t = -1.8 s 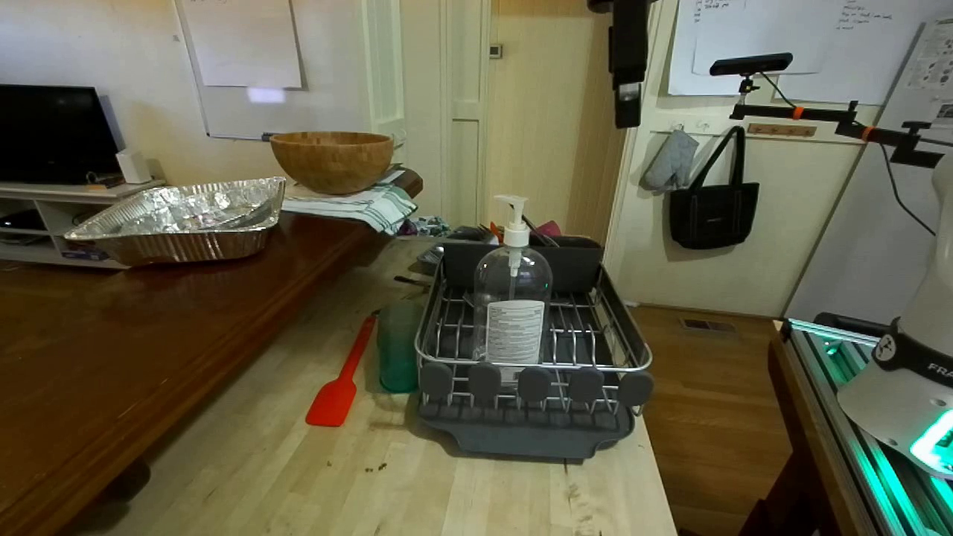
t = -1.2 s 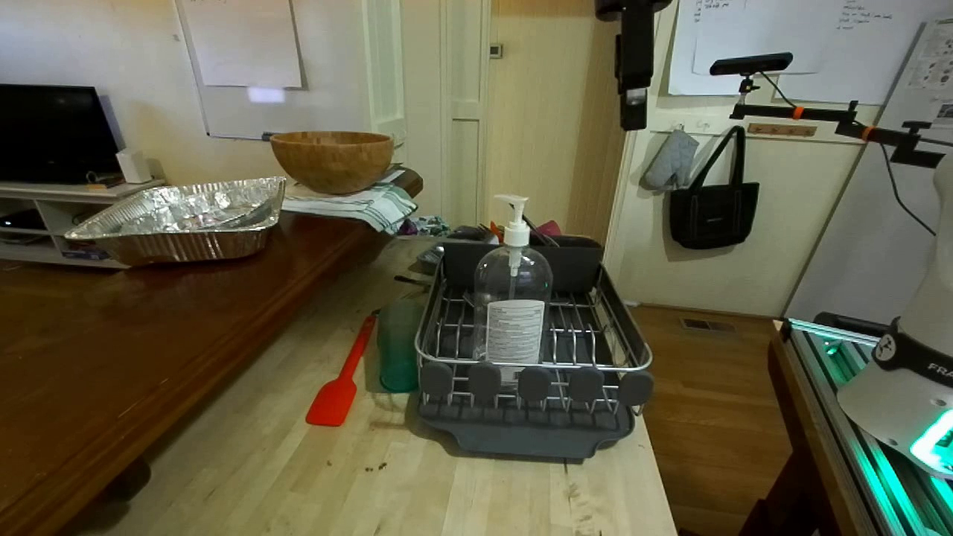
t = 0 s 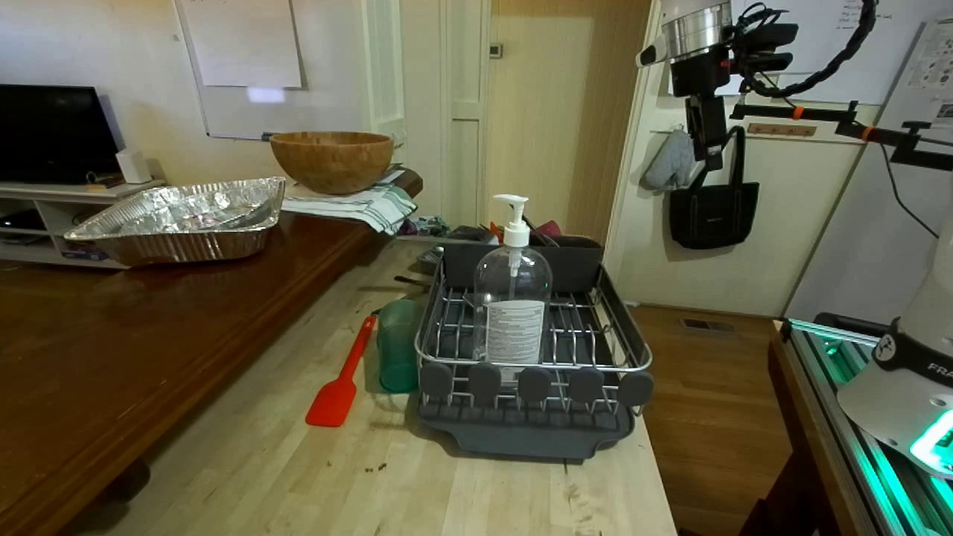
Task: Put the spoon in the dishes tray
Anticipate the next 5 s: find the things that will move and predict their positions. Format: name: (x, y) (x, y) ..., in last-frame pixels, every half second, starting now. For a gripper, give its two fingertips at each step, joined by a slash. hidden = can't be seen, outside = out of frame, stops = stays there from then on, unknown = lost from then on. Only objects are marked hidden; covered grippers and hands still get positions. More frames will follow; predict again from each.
gripper: (702, 160)/(714, 170) (688, 182)/(702, 193) (691, 204)/(695, 215) (683, 201)/(686, 213) (659, 232)/(659, 250) (645, 255)/(644, 275) (631, 254)/(635, 276) (615, 270)/(621, 292) (601, 277)/(605, 298) (595, 282)/(599, 302) (593, 287)/(597, 303)

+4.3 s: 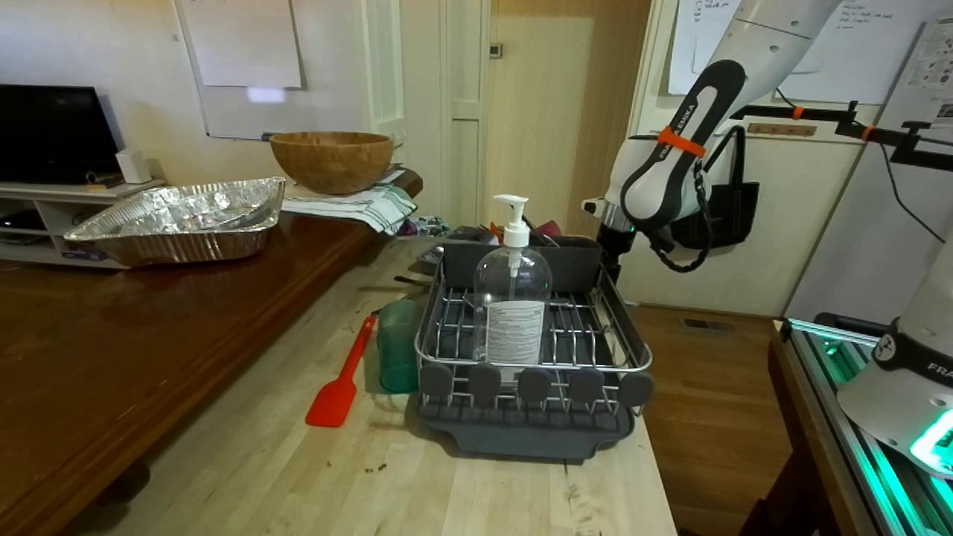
metal spoon: hidden hidden hidden hidden hidden hidden (591, 223) (566, 202) (575, 204) (577, 214) (569, 208)
gripper: (596, 280)/(600, 300) (594, 284)/(598, 303) (592, 290)/(593, 298) (592, 292)/(593, 294) (617, 283)/(617, 285) (635, 247)/(635, 249) (578, 219)/(578, 222) (567, 207)/(568, 210) (576, 205)/(577, 207) (574, 217)/(576, 219) (569, 214)/(571, 216)

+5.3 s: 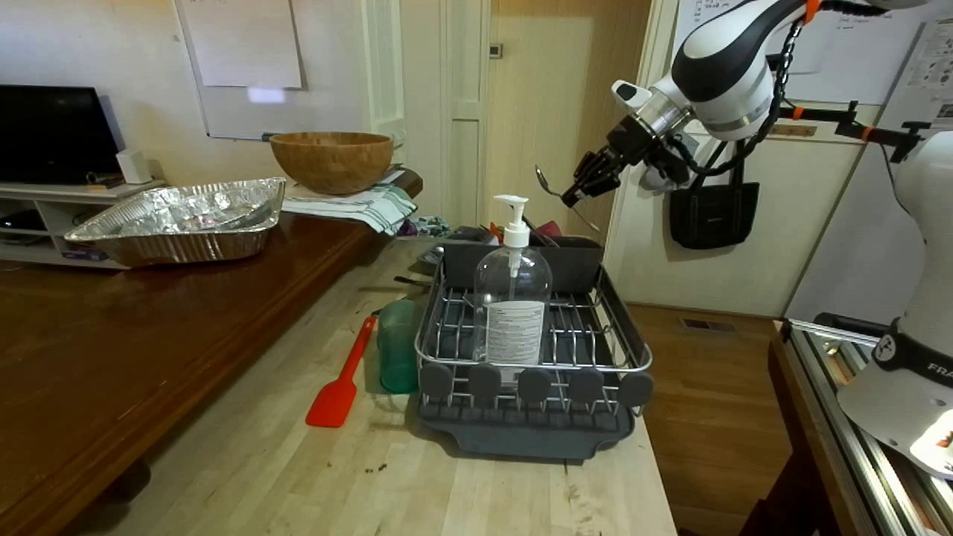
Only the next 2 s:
metal spoon: (564, 199) (559, 199) (555, 214) (543, 225) (545, 234)
gripper: (563, 203)/(565, 205) (556, 204)/(558, 206) (553, 218)/(554, 220) (541, 224)/(545, 227) (543, 186)/(552, 197)

